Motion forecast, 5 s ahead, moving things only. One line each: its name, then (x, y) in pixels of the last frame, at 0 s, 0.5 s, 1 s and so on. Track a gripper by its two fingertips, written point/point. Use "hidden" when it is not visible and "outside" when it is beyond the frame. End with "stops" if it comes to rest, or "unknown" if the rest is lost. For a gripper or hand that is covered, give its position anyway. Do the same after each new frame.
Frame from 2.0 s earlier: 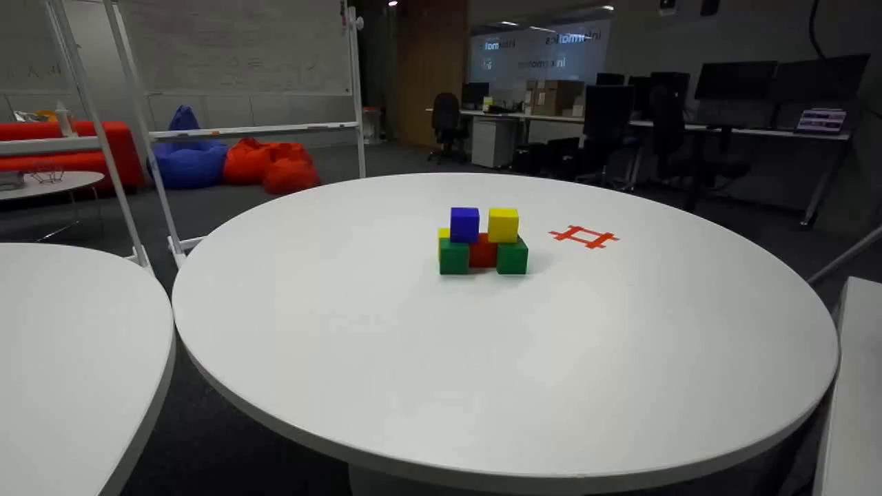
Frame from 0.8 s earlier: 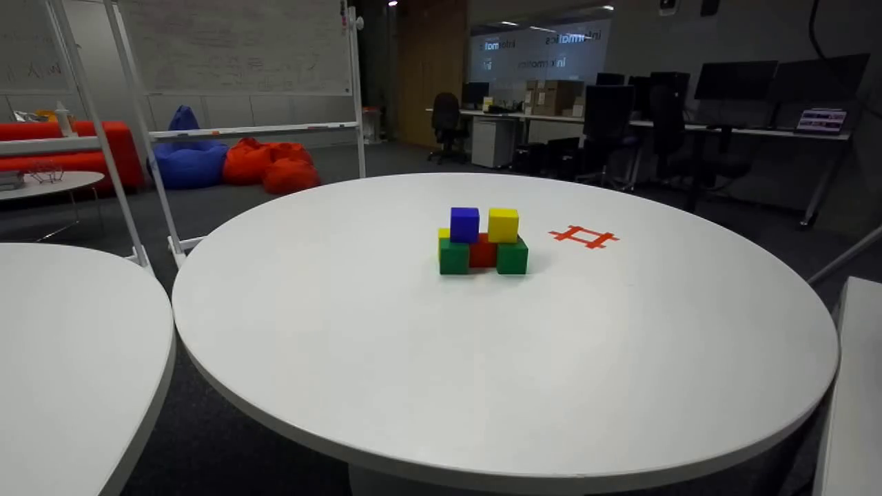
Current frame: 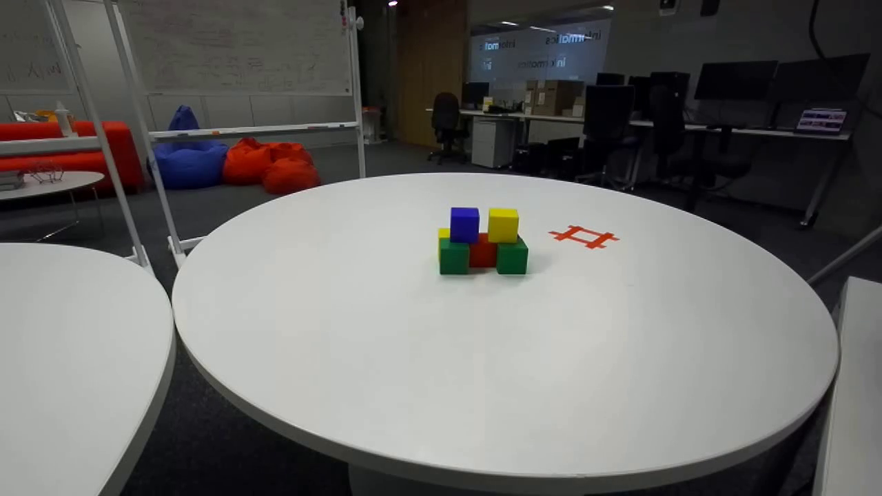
gripper: (706, 15)/(669, 15) (706, 15)/(669, 15) (706, 15)/(669, 15) (706, 15)/(669, 15) (706, 15)/(668, 15) (671, 13)/(641, 5) (626, 26)/(602, 14) (625, 43)/(599, 32) (625, 42)/(600, 31) (622, 55)/(597, 45) (612, 100)/(588, 95)

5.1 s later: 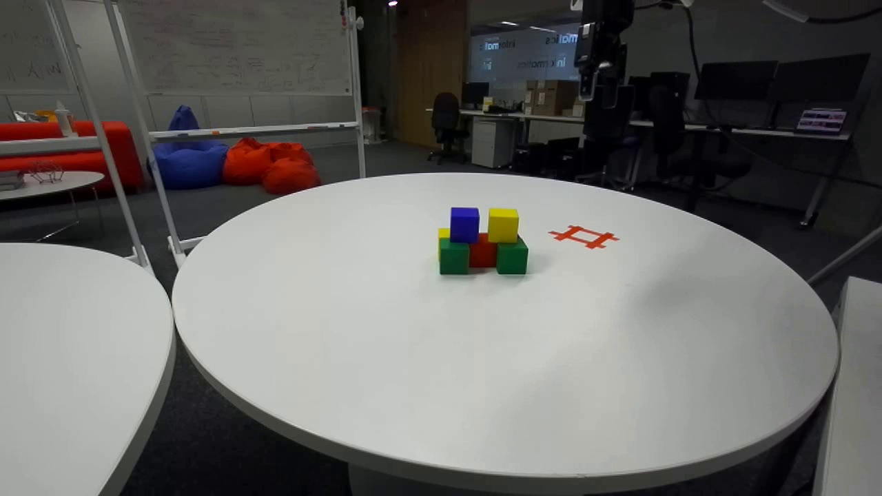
gripper: (608, 107)/(587, 102) (588, 123)/(579, 113) (587, 125)/(578, 116) (551, 139)/(550, 138) (514, 160)/(516, 164) (510, 163)/(512, 168) (511, 171)/(513, 176) (500, 184)/(501, 190) (498, 196)/(500, 202) (498, 198)/(500, 203) (503, 215)/(508, 221)

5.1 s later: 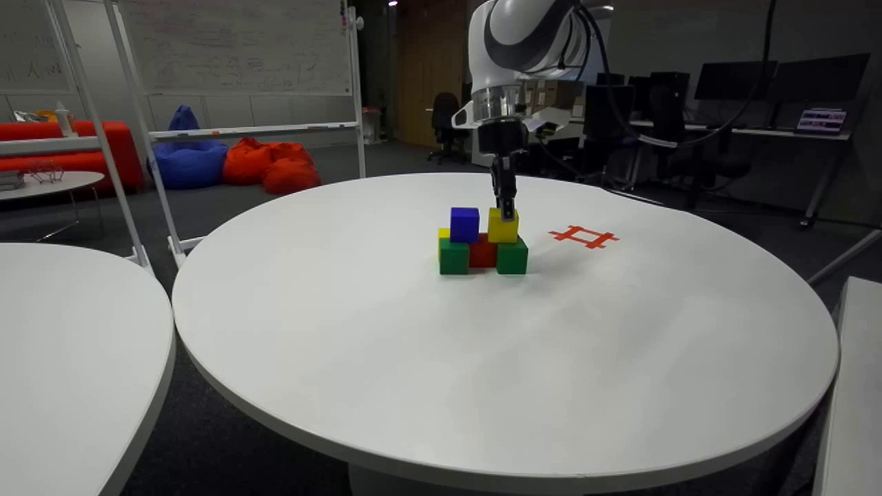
gripper: (503, 216)/(509, 223) (503, 217)/(508, 223) (502, 216)/(510, 224) (502, 216)/(510, 225) (504, 219)/(513, 228) (506, 230)/(515, 238) (502, 228)/(511, 238) stops

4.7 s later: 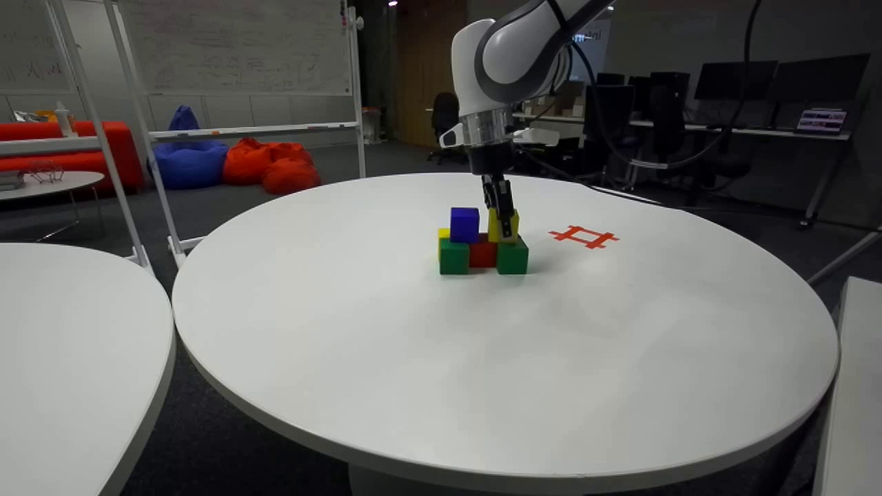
yellow cube: (503, 226) (503, 223) (503, 223) (503, 223) (509, 219) (513, 214) (516, 211) (512, 210) (506, 207) (504, 206) (502, 190)
gripper: (498, 228)/(508, 240) (499, 233)/(505, 241) (499, 233)/(505, 241) (499, 233)/(506, 241) (505, 230)/(510, 237) (511, 226)/(515, 232) (515, 222)/(517, 227) (514, 221)/(513, 227) (507, 218)/(505, 224) (506, 217)/(503, 224) (504, 202)/(501, 207)

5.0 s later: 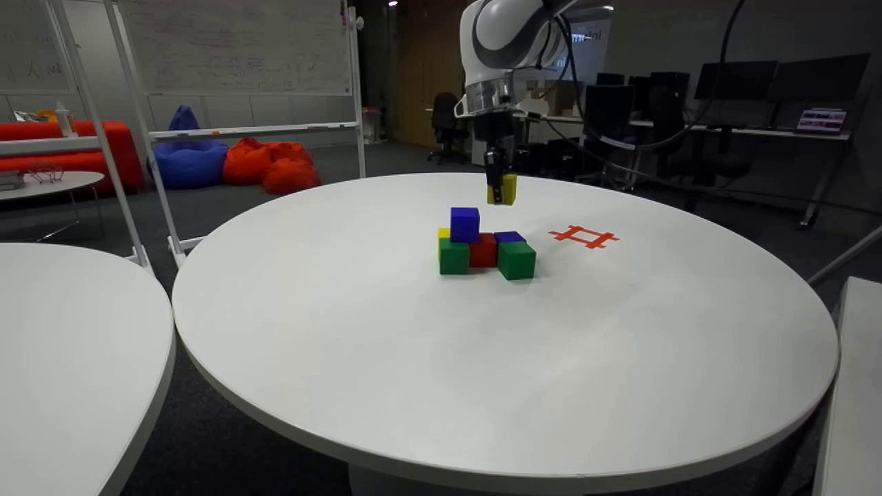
yellow cube: (502, 190) (497, 172) (496, 169) (496, 169) (496, 169) (498, 174) (501, 178) (505, 181) (506, 184) (509, 186) (516, 187)
gripper: (504, 202)/(501, 207) (500, 184)/(496, 188) (499, 182)/(495, 186) (499, 183)/(495, 187) (499, 183)/(495, 187) (501, 184)/(496, 189) (505, 191)/(499, 195) (511, 193)/(504, 196) (510, 195)/(504, 198) (514, 198)/(507, 201) (520, 201)/(513, 203)

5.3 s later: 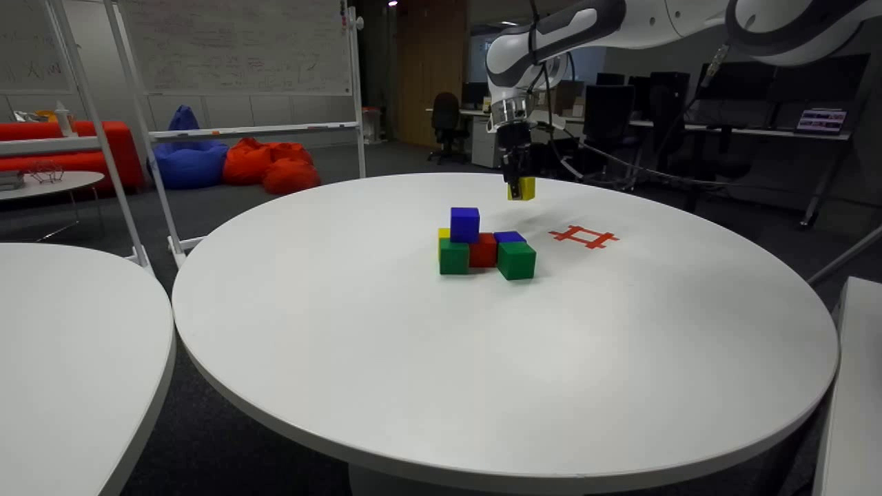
yellow cube: (521, 187) (522, 188) (524, 189) (516, 191) (511, 194) (519, 198) (536, 204) (553, 209) (560, 211) (567, 218) (575, 227)
gripper: (526, 201)/(519, 202) (530, 201)/(522, 202) (529, 202)/(521, 203) (522, 203)/(514, 205) (514, 206)/(506, 208) (522, 210)/(515, 213) (540, 216)/(533, 219) (557, 221)/(551, 225) (564, 221)/(561, 226) (564, 223)/(561, 229) (572, 239)/(569, 245)

